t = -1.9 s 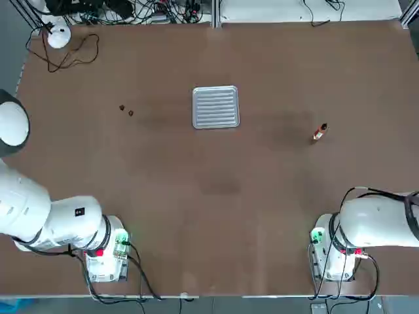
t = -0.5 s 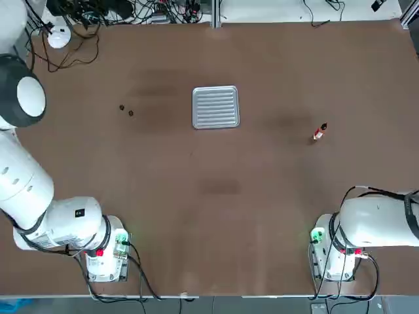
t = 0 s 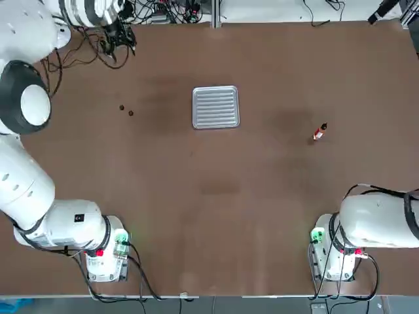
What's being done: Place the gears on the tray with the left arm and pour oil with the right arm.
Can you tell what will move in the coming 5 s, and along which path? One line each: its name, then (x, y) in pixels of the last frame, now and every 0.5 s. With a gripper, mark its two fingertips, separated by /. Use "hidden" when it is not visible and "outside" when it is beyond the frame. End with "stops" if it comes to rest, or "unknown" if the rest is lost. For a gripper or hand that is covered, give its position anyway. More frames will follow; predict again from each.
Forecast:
small black gear: (131, 113) (131, 113) (131, 113) (131, 113) (131, 113) (130, 104) (140, 89) (176, 86) (203, 100) (213, 113) (213, 113)
left gripper: (115, 61)/(134, 55) (124, 99)/(140, 94) (125, 105)/(138, 100) (127, 110)/(136, 106) (128, 115)/(134, 113) (127, 106)/(133, 104) (138, 90)/(143, 89) (174, 87)/(179, 85) (201, 101)/(206, 100) (211, 114)/(217, 112) (200, 96)/(213, 93)
right gripper: (369, 20)/(372, 24) (375, 35)/(370, 51) (363, 58)/(362, 76) (352, 82)/(354, 100) (340, 105)/(346, 125) (333, 117)/(340, 137) (327, 126)/(334, 147) (324, 123)/(330, 143) (321, 120)/(326, 141) (318, 122)/(321, 141) (316, 124)/(317, 141)

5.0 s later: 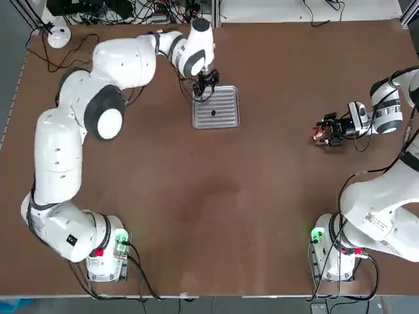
small black gear: hidden (122, 107) (122, 107) (122, 107) (122, 107) (122, 107) (124, 103) (133, 91) (173, 86) (208, 97) (219, 106)
small oil bottle with red label: (319, 132) (319, 132) (319, 132) (319, 132) (319, 132) (319, 131) (313, 127) (303, 121) (289, 115) (283, 114) (276, 112)
left gripper: (200, 96)/(213, 93) (154, 77)/(168, 74) (137, 90)/(150, 87) (119, 103)/(131, 100) (117, 109)/(126, 107) (119, 109)/(125, 108) (122, 104)/(126, 103) (131, 92)/(135, 90) (171, 87)/(176, 85) (206, 98)/(211, 97) (217, 108)/(221, 106)
right gripper: (316, 124)/(317, 141) (315, 127)/(316, 141) (315, 129)/(315, 140) (314, 131)/(314, 138) (314, 132)/(314, 138) (314, 131)/(313, 138) (309, 127)/(308, 134) (299, 122)/(298, 128) (286, 117)/(285, 123) (279, 114)/(278, 121) (273, 113)/(272, 119)

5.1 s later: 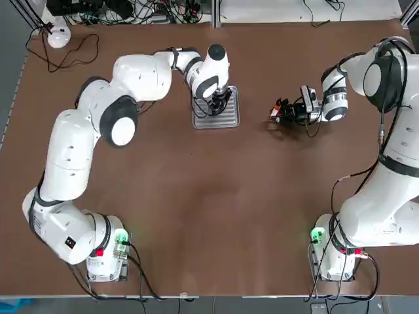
small oil bottle with red label: (275, 112) (272, 111) (269, 111) (257, 109) (242, 108) (228, 109) (225, 111) (221, 113) (219, 114) (216, 115) (215, 115)
left gripper: (217, 109)/(222, 107) (215, 110)/(225, 106) (206, 76)/(219, 71) (145, 21)/(160, 18) outside outside outside outside outside outside outside
right gripper: (272, 113)/(270, 118) (269, 112)/(268, 118) (266, 112)/(264, 118) (253, 111)/(252, 116) (239, 112)/(238, 116) (225, 115)/(225, 118) (222, 117)/(221, 120) (218, 120)/(218, 123) (216, 122)/(215, 125) (213, 121)/(212, 125) (211, 119)/(211, 124)

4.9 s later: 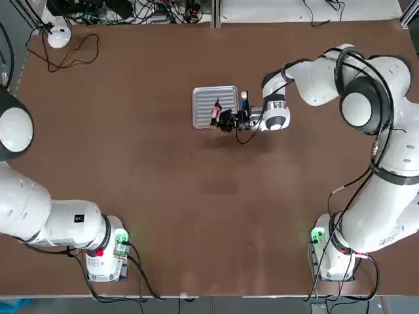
small oil bottle with red label: (215, 115) (215, 115) (214, 114) (214, 113) (214, 112) (214, 109) (220, 99) (228, 91) (242, 94) (265, 97) (290, 102)
right gripper: (211, 120)/(211, 124) (211, 117)/(212, 123) (211, 115)/(213, 122) (210, 113)/(214, 121) (210, 110)/(214, 119) (211, 107)/(214, 115) (216, 103)/(217, 109) (224, 99)/(224, 102) (239, 101)/(238, 105) (261, 103)/(261, 108) (287, 107)/(286, 113)

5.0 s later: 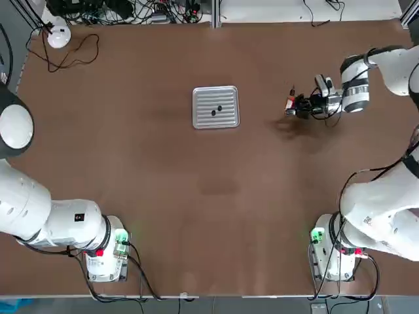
small oil bottle with red label: (290, 102) (308, 111) (317, 117) (322, 122) (325, 127) stops
right gripper: (287, 107)/(286, 113) (305, 115)/(304, 120) (313, 119)/(312, 125) (318, 124)/(318, 130) (321, 128)/(320, 134) (320, 128)/(319, 135) (319, 128)/(319, 135) (318, 127)/(318, 136) (317, 126)/(319, 138) (319, 121)/(322, 139) (324, 116)/(327, 136)

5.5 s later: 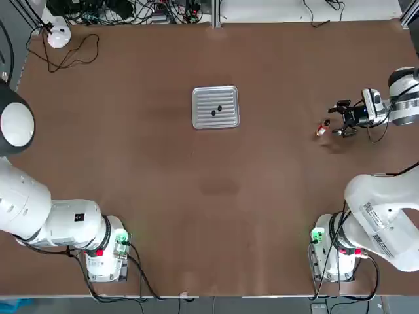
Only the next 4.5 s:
right gripper: (329, 111)/(333, 132) (335, 103)/(340, 123) (336, 88)/(342, 107) (329, 71)/(336, 87) (323, 55)/(328, 68) (319, 42)/(321, 52) (317, 30)/(319, 37) (311, 19)/(322, 21) (316, 12)/(332, 12) (335, 14)/(354, 12)

